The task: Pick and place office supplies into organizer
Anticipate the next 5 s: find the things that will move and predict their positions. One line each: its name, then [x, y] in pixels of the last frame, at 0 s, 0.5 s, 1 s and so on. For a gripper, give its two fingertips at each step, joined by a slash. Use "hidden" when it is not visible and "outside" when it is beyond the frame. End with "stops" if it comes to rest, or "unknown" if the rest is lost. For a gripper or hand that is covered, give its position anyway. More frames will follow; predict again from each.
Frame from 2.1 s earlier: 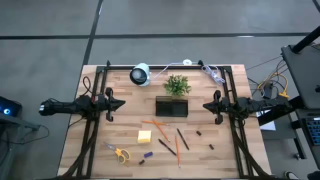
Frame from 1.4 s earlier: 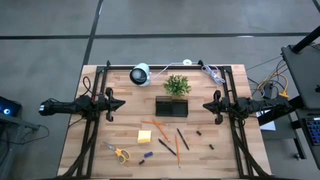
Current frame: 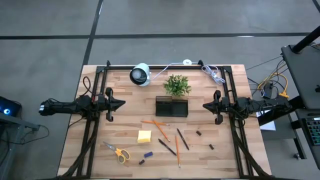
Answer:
robot's left gripper: [125, 102]/[125, 102] [125, 102]/[125, 102] [125, 102]/[125, 102] [125, 102]/[125, 102] [125, 102]/[125, 102] [118, 96]/[118, 96] [118, 94]/[118, 94] [119, 88]/[117, 92] [123, 85]/[121, 89] [125, 84]/[124, 89] [129, 86]/[128, 91]
robot's right gripper: [202, 105]/[202, 105] [202, 105]/[202, 105] [202, 105]/[202, 105] [202, 105]/[202, 105] [203, 104]/[203, 104] [206, 95]/[206, 95] [206, 94]/[206, 94] [209, 93]/[208, 91] [211, 93]/[210, 91] [202, 98]/[202, 94] [197, 107]/[198, 104]

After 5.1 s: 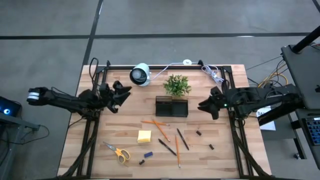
robot's right gripper: [197, 108]/[198, 106] [196, 121]/[197, 120] [198, 130]/[201, 127] [198, 133]/[201, 130] [198, 134]/[202, 130] [197, 133]/[201, 129] [198, 133]/[201, 129] [199, 133]/[201, 130] [199, 132]/[200, 131] [200, 132]/[200, 132] [194, 131]/[194, 131]

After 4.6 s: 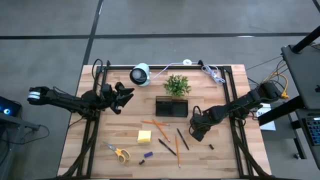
robot's right gripper: [200, 132]/[200, 132] [191, 129]/[191, 129] [179, 119]/[179, 119] [171, 111]/[171, 111] [163, 106]/[163, 106] [159, 100]/[159, 100] [157, 107]/[157, 107] [163, 110]/[163, 110] [166, 113]/[166, 113] stops

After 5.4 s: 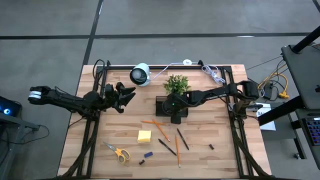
robot's right gripper: [168, 112]/[168, 112] [168, 113]/[168, 113] [169, 113]/[169, 113] [169, 114]/[169, 112] [170, 115]/[170, 112] [175, 114]/[175, 111] [188, 113]/[190, 111] [200, 121]/[202, 119] [208, 135]/[212, 131] [209, 145]/[214, 141] [211, 150]/[216, 146]

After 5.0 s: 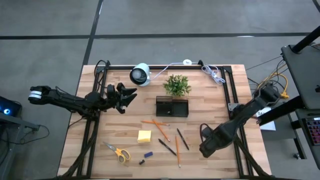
black binder clip: hidden hidden hidden hidden hidden hidden hidden [179, 127] hidden hidden [155, 102]
robot's right gripper: [211, 150]/[216, 146] [210, 149]/[215, 145] [211, 148]/[214, 145] [211, 148]/[213, 146] [212, 147]/[212, 147] [211, 147]/[211, 147] [202, 140]/[202, 140] [188, 130]/[188, 130] [170, 119]/[170, 119] [162, 108]/[162, 108] [158, 103]/[158, 103]

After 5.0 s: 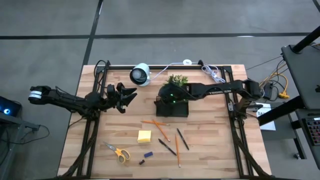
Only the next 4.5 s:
black binder clip: [155, 102] hidden hidden hidden hidden hidden hidden hidden hidden [165, 113]
robot's right gripper: [158, 103]/[158, 103] [161, 108]/[161, 108] [162, 112]/[162, 112] [163, 112]/[163, 112] [163, 112]/[163, 112] [164, 113]/[164, 112] [164, 113]/[164, 111] [164, 112]/[164, 110] [159, 94]/[159, 92] [187, 75]/[187, 73]

